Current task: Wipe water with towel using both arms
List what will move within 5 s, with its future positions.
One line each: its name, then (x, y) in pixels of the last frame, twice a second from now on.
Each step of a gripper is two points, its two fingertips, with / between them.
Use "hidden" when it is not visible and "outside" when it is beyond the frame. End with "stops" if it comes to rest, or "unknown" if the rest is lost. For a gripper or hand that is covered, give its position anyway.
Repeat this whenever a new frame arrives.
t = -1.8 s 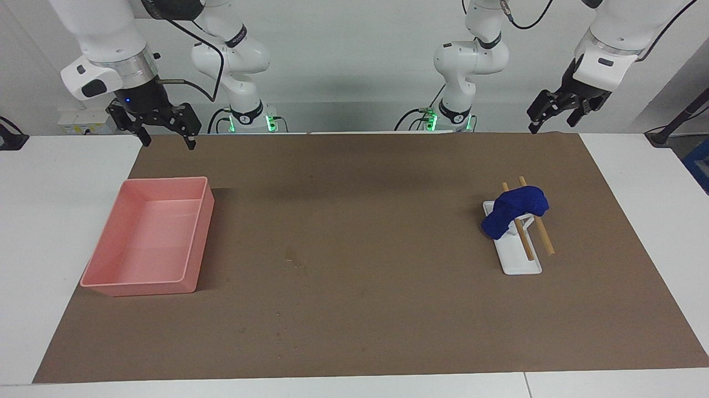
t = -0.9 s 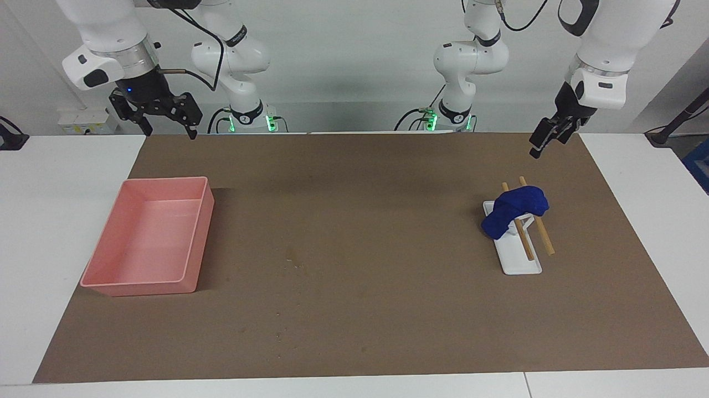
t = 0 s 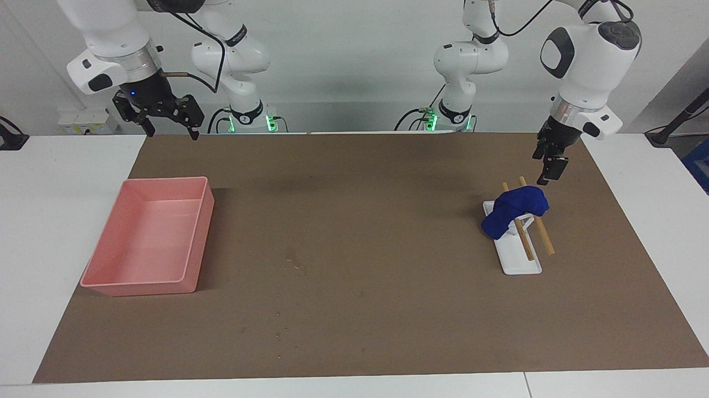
blue towel: (515, 210) (515, 210) (514, 211) (515, 213) (513, 213) (468, 208) (404, 192) (345, 169) (313, 151) (307, 144) (306, 142)
robot's left gripper: (542, 183)/(537, 159) (538, 202)/(528, 179) (536, 215)/(526, 192) (532, 214)/(526, 201) (522, 209)/(520, 203) (478, 200)/(475, 194) (419, 183)/(416, 177) (356, 156)/(353, 151) (312, 128)/(309, 124) (308, 119)/(305, 116) (313, 120)/(309, 116)
robot's right gripper: (153, 133)/(194, 137) (155, 133)/(196, 137) (157, 134)/(197, 138) (157, 134)/(198, 138) (157, 137)/(197, 140) (164, 137)/(203, 141) (227, 125)/(256, 134) (277, 116)/(296, 131) (301, 122)/(314, 141) (299, 123)/(312, 142) (297, 135)/(301, 141)

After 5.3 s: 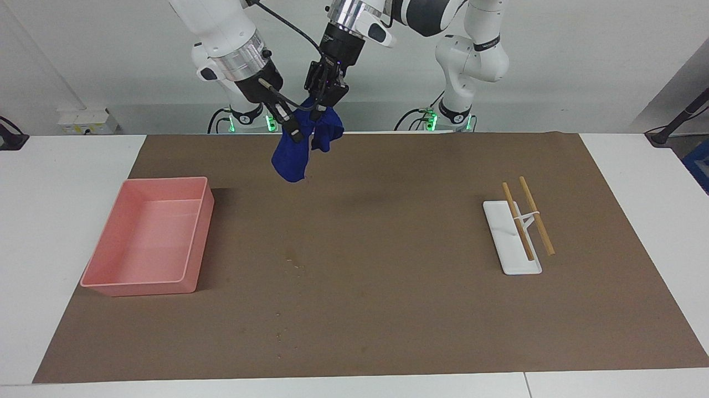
blue towel: (305, 142) (293, 159) (289, 215) (280, 299) (283, 330) (285, 319) (287, 285) (285, 247) (277, 205) (267, 187) (235, 178)
robot's left gripper: (313, 120)/(309, 116) (334, 120)/(324, 106) (421, 154)/(415, 132) (474, 160)/(483, 137) (509, 160)/(533, 145) (535, 165)/(565, 152) (535, 169)/(566, 155) (523, 159)/(555, 147) stops
robot's right gripper: (296, 137)/(299, 140) (290, 142)/(293, 145) (285, 201)/(288, 204) (271, 292)/(275, 295) (276, 330)/(279, 333) (279, 304)/(283, 307) (278, 267)/(281, 270) (274, 227)/(277, 229) (264, 186)/(268, 189) (258, 169)/(262, 171) (177, 161)/(181, 163)

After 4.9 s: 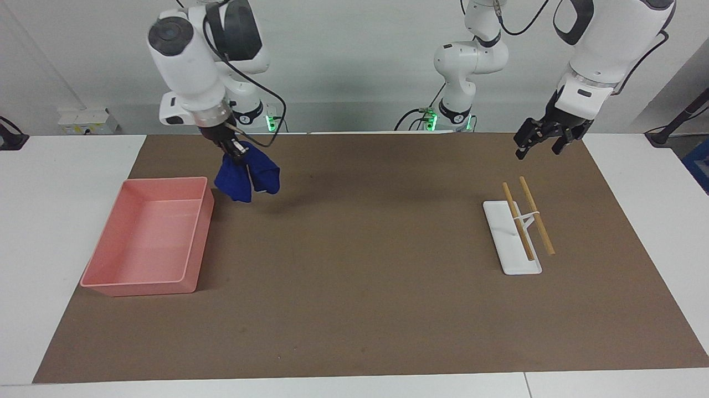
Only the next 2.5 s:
blue towel: (246, 174) (188, 198) (170, 216) stops
robot's right gripper: (196, 158)/(199, 161) (141, 187)/(145, 189) (154, 202)/(164, 206) (148, 181)/(180, 188) (182, 161)/(220, 162) (180, 140)/(222, 141)

